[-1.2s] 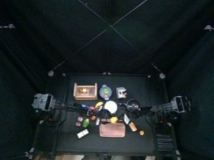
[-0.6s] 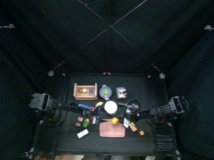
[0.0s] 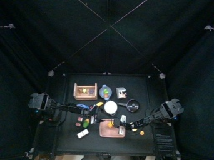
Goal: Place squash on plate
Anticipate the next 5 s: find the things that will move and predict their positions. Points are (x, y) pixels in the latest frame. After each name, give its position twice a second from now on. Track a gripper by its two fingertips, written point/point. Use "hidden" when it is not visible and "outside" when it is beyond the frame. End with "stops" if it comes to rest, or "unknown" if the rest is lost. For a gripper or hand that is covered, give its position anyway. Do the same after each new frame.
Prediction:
right gripper: (111, 126)/(112, 122) (111, 128)/(112, 124) (112, 128)/(112, 124) (112, 130)/(113, 124) (112, 131)/(113, 123) (112, 131)/(113, 122) (112, 130)/(114, 122) (111, 129)/(114, 122) (111, 127)/(114, 121) stops

